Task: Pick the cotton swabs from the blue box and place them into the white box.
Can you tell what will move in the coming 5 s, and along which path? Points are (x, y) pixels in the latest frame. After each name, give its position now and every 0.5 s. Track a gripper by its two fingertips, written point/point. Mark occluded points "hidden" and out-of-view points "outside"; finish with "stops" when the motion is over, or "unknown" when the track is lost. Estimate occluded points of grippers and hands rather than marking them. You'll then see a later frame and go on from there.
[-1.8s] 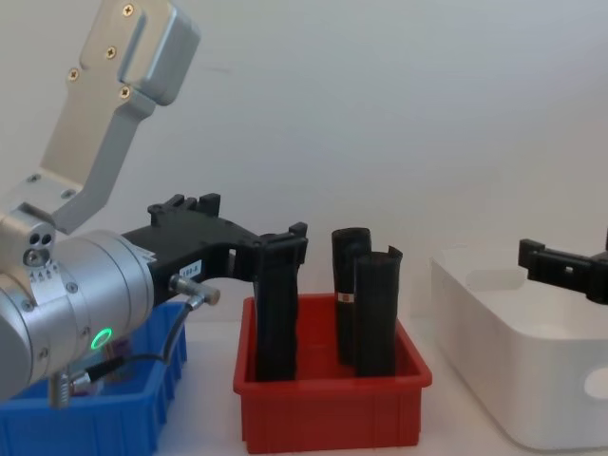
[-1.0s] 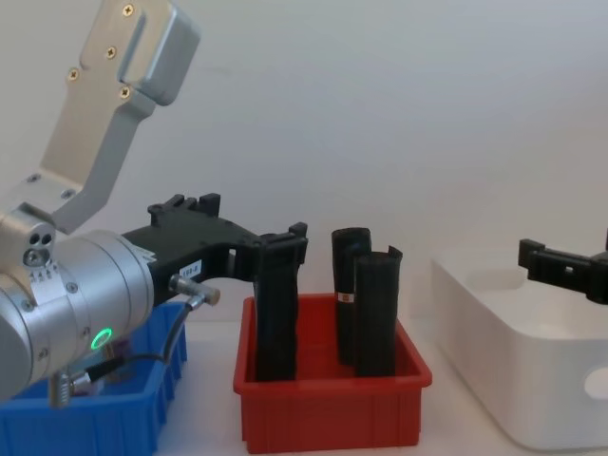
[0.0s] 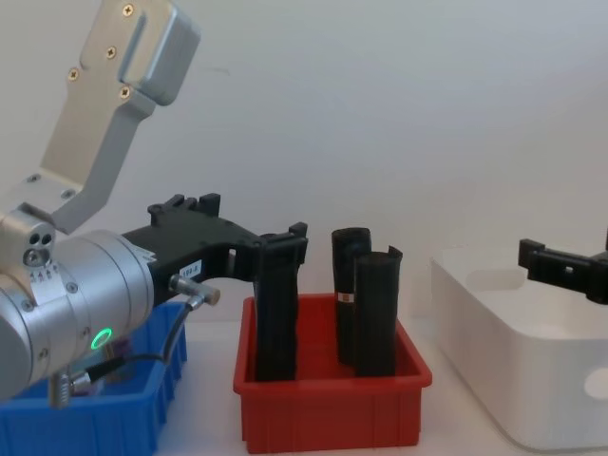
cotton swab jar with light blue lid: (77, 380) (77, 380) (77, 380) (77, 380) (77, 380) (77, 380) (77, 380) (77, 380) (79, 375) (89, 351) (122, 298)
left gripper: (213, 205)/(300, 237) (204, 206)/(291, 236) (164, 221)/(246, 245) (114, 246)/(195, 265) (72, 275)/(151, 290) (65, 301)/(139, 313) (57, 327)/(126, 335) (55, 346)/(116, 352) (61, 348)/(110, 353) (73, 319)/(116, 324) (108, 259)/(149, 266)

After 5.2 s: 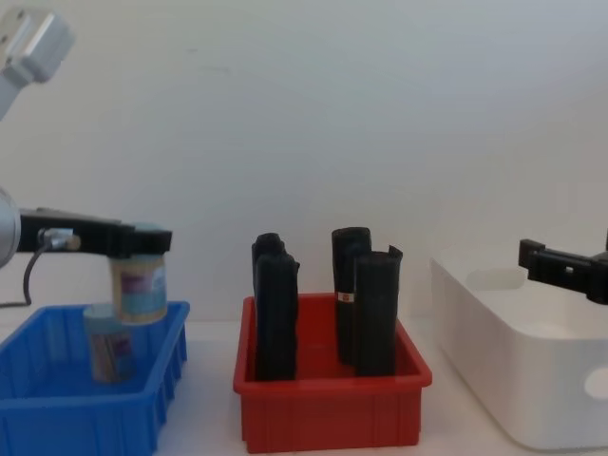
cotton swab jar with light blue lid: (139, 275) (199, 235) (272, 207) (304, 192) (316, 187) (317, 186) (319, 186) (320, 185) (320, 185) (318, 184) (313, 182)
left gripper: (126, 235)/(166, 241) (190, 192)/(225, 198) (269, 157)/(298, 160) (303, 140)/(331, 141) (315, 134)/(342, 134) (317, 133)/(344, 133) (319, 132)/(345, 132) (320, 131)/(347, 131) (320, 131)/(347, 131) (320, 131)/(347, 131) (297, 130)/(352, 131)
right gripper: (526, 253)/(606, 237) (526, 253)/(606, 237) (526, 253)/(606, 237) (517, 252)/(600, 235) (474, 249)/(557, 226) (420, 243)/(498, 218) (365, 238)/(439, 210) (313, 232)/(384, 202) (287, 230)/(357, 201) (274, 223)/(313, 206) (267, 221)/(307, 203)

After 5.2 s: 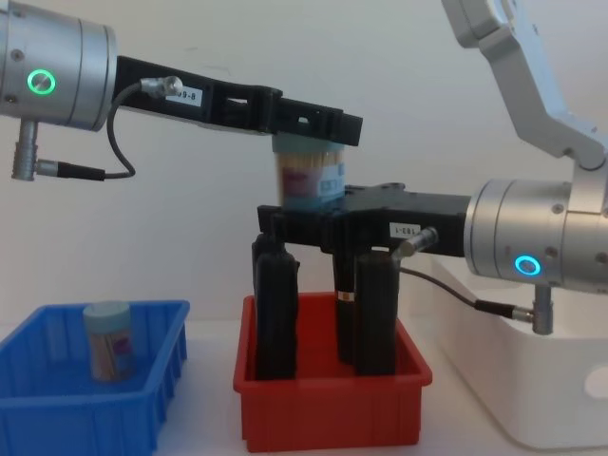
cotton swab jar with light blue lid: (311, 180) (350, 173) (421, 165) (500, 165) (523, 200) (541, 227) hidden hidden hidden hidden hidden
right gripper: (265, 219)/(304, 202) (305, 213)/(345, 198) (376, 203)/(419, 190) (455, 199)/(501, 190) (483, 231)/(527, 223) (503, 260)/(547, 252) (493, 277)/(543, 267) (483, 294)/(538, 282) (477, 298)/(536, 284) (481, 275)/(541, 263) (495, 240)/(559, 229)

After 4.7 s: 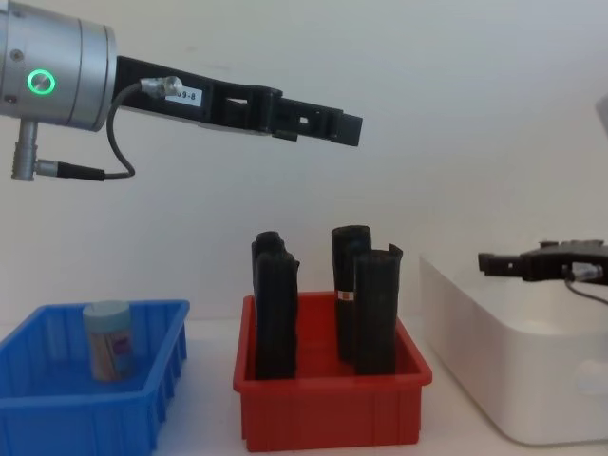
left gripper: (288, 129)/(354, 131) (288, 129)/(354, 131) (279, 142)/(348, 150) (264, 164)/(337, 183) (250, 185)/(326, 215) (228, 199)/(311, 230) (214, 205)/(301, 237) stops
right gripper: (484, 262)/(545, 250) (503, 225)/(568, 215) (513, 218)/(582, 208) (518, 232)/(591, 220) (523, 245)/(600, 231) (525, 252)/(606, 237) (526, 253)/(606, 237) (526, 253)/(606, 237) (518, 256)/(600, 239) (485, 264)/(562, 244) (439, 272)/(508, 249)

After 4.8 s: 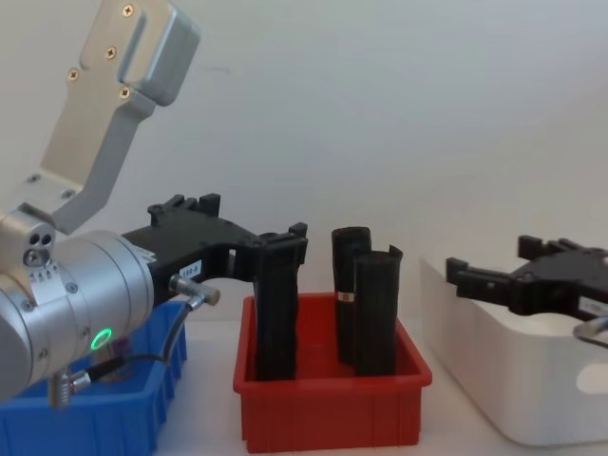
black roll of bags: (375, 327) (375, 327) (375, 327) (375, 324) (373, 317) (371, 311) (378, 281) (413, 217) (479, 180) (554, 183) (593, 214)
right gripper: (453, 271)/(524, 248) (418, 273)/(484, 250) (383, 276)/(444, 253) (360, 276)/(415, 255) (354, 273)/(401, 255) (349, 271)/(388, 255) (354, 239)/(390, 226) (391, 169)/(430, 160) (459, 131)/(500, 124) (536, 130)/(577, 126) (574, 160)/(606, 157)

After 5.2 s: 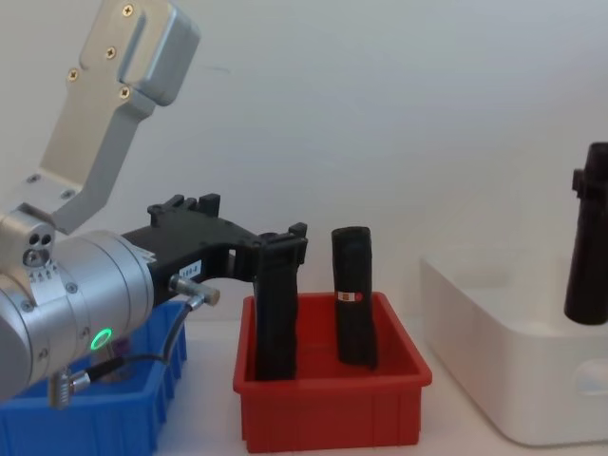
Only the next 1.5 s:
black roll of bags: (599, 234) (589, 328) (594, 359) (597, 378)
right gripper: (579, 180)/(606, 177) (571, 206)/(606, 199) (568, 201)/(606, 194) (566, 198)/(606, 191)

